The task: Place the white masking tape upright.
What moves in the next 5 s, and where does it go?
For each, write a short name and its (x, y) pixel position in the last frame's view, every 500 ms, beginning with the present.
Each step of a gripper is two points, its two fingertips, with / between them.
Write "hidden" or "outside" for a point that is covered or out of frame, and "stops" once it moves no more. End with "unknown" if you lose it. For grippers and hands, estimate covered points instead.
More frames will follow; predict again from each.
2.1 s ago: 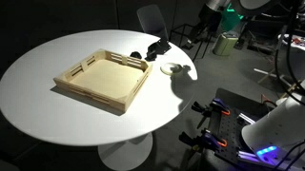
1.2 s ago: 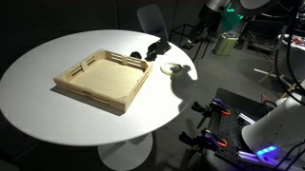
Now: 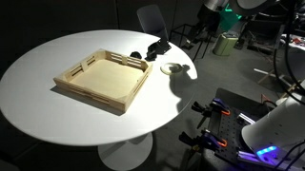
white masking tape roll: (171, 69) (171, 69) (171, 69) (171, 69) (171, 69) (171, 69) (172, 68) (173, 66) (173, 56) (173, 48) (174, 44)
gripper: (196, 38)/(187, 45) (184, 39)/(175, 46) (181, 51)/(173, 56) (184, 55)/(176, 60) (183, 58)/(175, 64) (182, 61)/(175, 66) (179, 63)/(177, 65) (179, 61)/(177, 63) (178, 49)/(176, 51) (177, 39)/(176, 42) (177, 34)/(176, 38)

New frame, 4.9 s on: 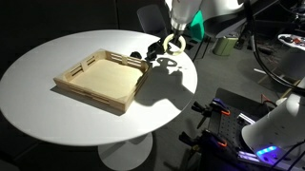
white masking tape roll: (174, 45) (172, 42) (168, 42) hidden hidden hidden hidden hidden hidden hidden hidden
gripper: (177, 34)/(176, 38) (174, 30)/(173, 34) (170, 28)/(169, 32) (166, 33)/(166, 37) (162, 40)/(162, 44) (161, 40)/(161, 44) (160, 39)/(160, 43) (161, 40)/(161, 45) (163, 44)/(163, 47) stops

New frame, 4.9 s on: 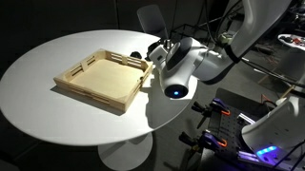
gripper: (165, 44)/(165, 48) (165, 44)/(165, 48) (165, 41)/(165, 51) (166, 38)/(164, 55) (163, 40)/(162, 56) (165, 41)/(163, 58) (178, 36)/(173, 55) (176, 41)/(170, 61) (181, 49)/(174, 66) (183, 60)/(175, 73) (190, 53)/(182, 64)

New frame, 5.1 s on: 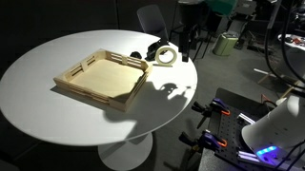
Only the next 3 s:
gripper: (194, 49)/(186, 61) (194, 37)/(187, 49) (190, 33)/(182, 43) (196, 34)/(188, 40) (202, 34)/(197, 43) stops

